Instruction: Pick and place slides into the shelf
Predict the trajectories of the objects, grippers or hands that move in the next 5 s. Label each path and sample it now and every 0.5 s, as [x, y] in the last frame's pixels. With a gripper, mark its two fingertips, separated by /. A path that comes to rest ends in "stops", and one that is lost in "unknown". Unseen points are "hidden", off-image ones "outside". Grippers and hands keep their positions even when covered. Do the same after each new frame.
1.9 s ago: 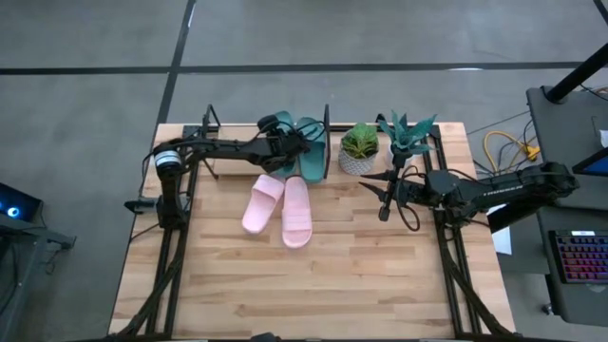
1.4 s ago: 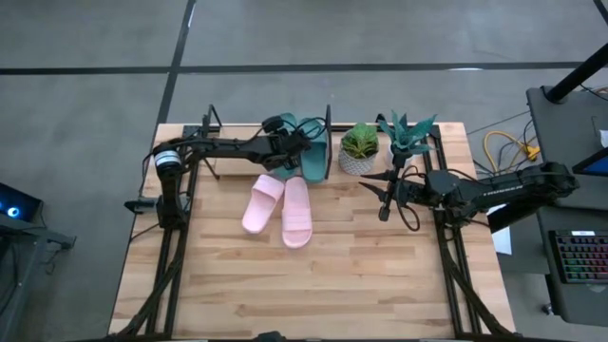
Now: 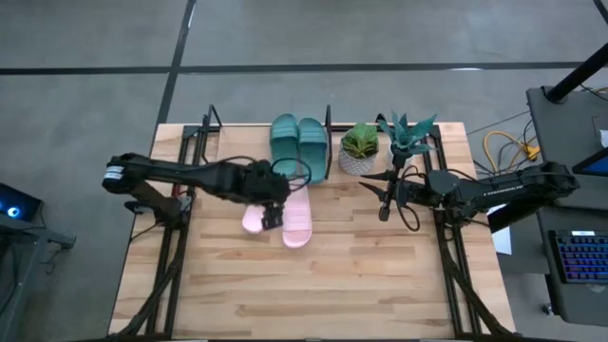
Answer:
pink slide sandal: [263, 203] [263, 203] [263, 203] [263, 203] [263, 204] [264, 206] [270, 213] [279, 221] [289, 228] [293, 233] [293, 232]
robot's left gripper: [280, 188]/[284, 205] [267, 195]/[271, 212] [261, 189]/[263, 204] [263, 186]/[263, 200] [265, 184]/[266, 193] [269, 186]/[269, 189] [268, 192]/[268, 192] [286, 203]/[286, 203] [299, 216]/[299, 216] stops
robot's right gripper: [358, 181]/[360, 177] [358, 181]/[359, 177] [358, 181]/[359, 177] [358, 181]/[359, 177] [358, 181]/[359, 177] [358, 181]/[359, 177] [358, 181]/[359, 177] [361, 215]/[360, 207] [349, 231]/[345, 216] [324, 231]/[318, 218] [318, 225]/[317, 224]

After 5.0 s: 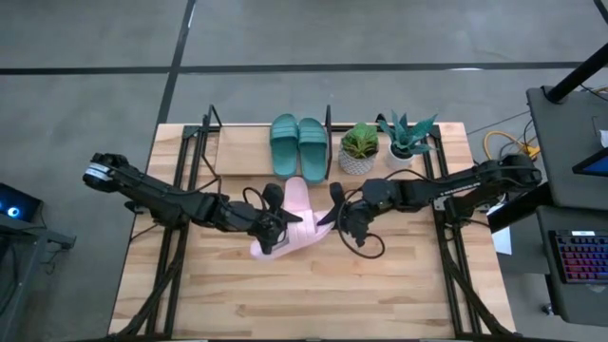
pink slide sandal: [293, 233] [293, 220] [297, 188] [297, 174] [296, 179] [294, 181] [293, 181] [296, 188] [302, 192] stops
robot's left gripper: [301, 219]/[301, 219] [293, 191]/[294, 204] [268, 169]/[275, 189] [271, 170]/[278, 188] [272, 167]/[279, 183] [276, 172]/[277, 176] [272, 173]/[273, 176] [277, 182]/[277, 184] [286, 187]/[286, 189] [290, 188]/[290, 190] [287, 179]/[289, 188]
robot's right gripper: [318, 225]/[317, 224] [317, 215]/[317, 214] [319, 195]/[319, 194] [318, 187]/[318, 186] [317, 189]/[317, 188] [315, 190]/[315, 189] [325, 198]/[324, 191] [335, 204]/[334, 197] [325, 204]/[323, 194] [315, 201]/[313, 192] [315, 189]/[315, 189]

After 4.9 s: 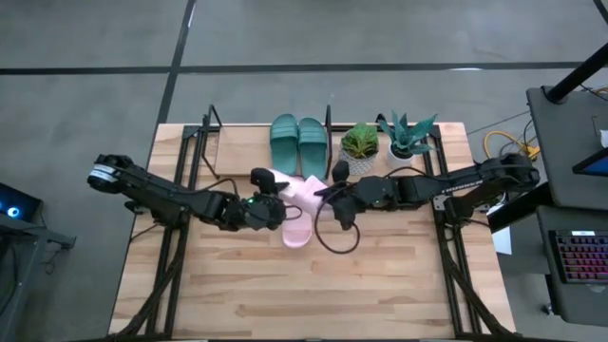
pink slide sandal: [301, 195] [302, 172] [296, 166] [302, 158] [295, 172] [294, 176] [292, 173] [284, 172] [288, 186] [297, 193] [302, 194]
robot's left gripper: [289, 184]/[290, 191] [281, 169]/[286, 185] [294, 174]/[297, 189] [283, 170]/[287, 185] [280, 165]/[284, 180] [280, 163]/[282, 172] [279, 164]/[280, 167] [265, 162]/[266, 165] [271, 173]/[272, 176] [283, 178]/[284, 181] [290, 179]/[290, 181]
robot's right gripper: [314, 193]/[314, 193] [320, 170]/[320, 170] [308, 166]/[308, 166] [318, 158]/[318, 158] [311, 177]/[311, 177] [308, 183]/[308, 183] [307, 182]/[307, 182] [315, 180]/[317, 173] [339, 224]/[337, 216] [337, 233]/[336, 225] [328, 231]/[326, 219]

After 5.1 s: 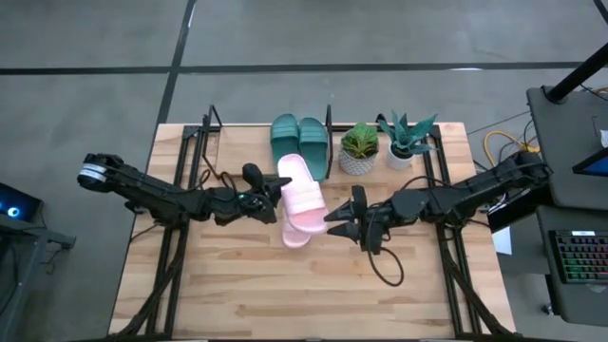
pink slide sandal: [303, 194] [304, 192] [306, 189] [307, 185] [306, 178] [305, 171] [303, 173] [301, 174] [298, 174] [288, 167] [263, 155]
robot's left gripper: [290, 178]/[291, 181] [291, 179]/[292, 182] [292, 179]/[292, 182] [276, 164]/[284, 180] [274, 172]/[281, 189] [288, 178]/[291, 193] [286, 170]/[291, 185] [284, 165]/[289, 179] [286, 169]/[288, 173] [280, 165]/[280, 165] [259, 157]/[259, 157]
robot's right gripper: [327, 231]/[324, 220] [322, 232]/[320, 221] [316, 226]/[316, 225] [317, 212]/[317, 211] [312, 203]/[312, 202] [305, 199]/[305, 198] [303, 203]/[302, 202] [300, 205]/[300, 204] [298, 209]/[298, 208] [300, 201]/[300, 196] [310, 192]/[310, 184]

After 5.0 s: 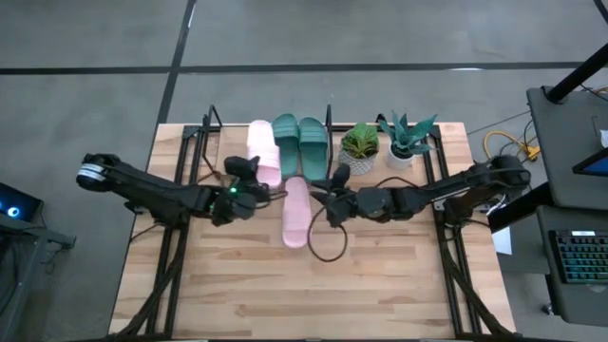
pink slide sandal: [263, 155] [252, 153] [242, 147] [240, 146] [240, 146] [240, 146] [239, 146] [238, 146] [237, 147] [233, 148] [232, 147]
robot's left gripper: [259, 157]/[259, 157] [241, 152]/[241, 152] [239, 145]/[239, 145] [244, 147]/[244, 147] [248, 151]/[248, 155] [245, 146]/[250, 159] [250, 147]/[256, 159] [251, 143]/[257, 154] [249, 147]/[251, 152] [245, 149]/[245, 150] [246, 147]/[246, 148]
robot's right gripper: [310, 192]/[310, 184] [326, 200]/[326, 191] stops

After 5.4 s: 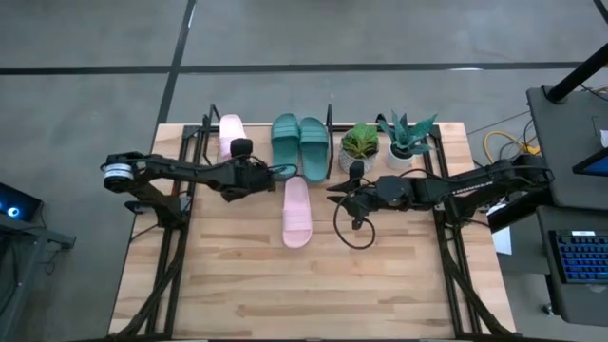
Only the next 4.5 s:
robot's left gripper: [243, 146]/[243, 146] [241, 150]/[241, 150] [241, 153]/[241, 154] [243, 150]/[241, 159] [245, 143]/[244, 155] [242, 155]/[243, 169] [252, 161]/[256, 175] [255, 161]/[257, 174] [246, 161]/[248, 175] [250, 161]/[253, 175]

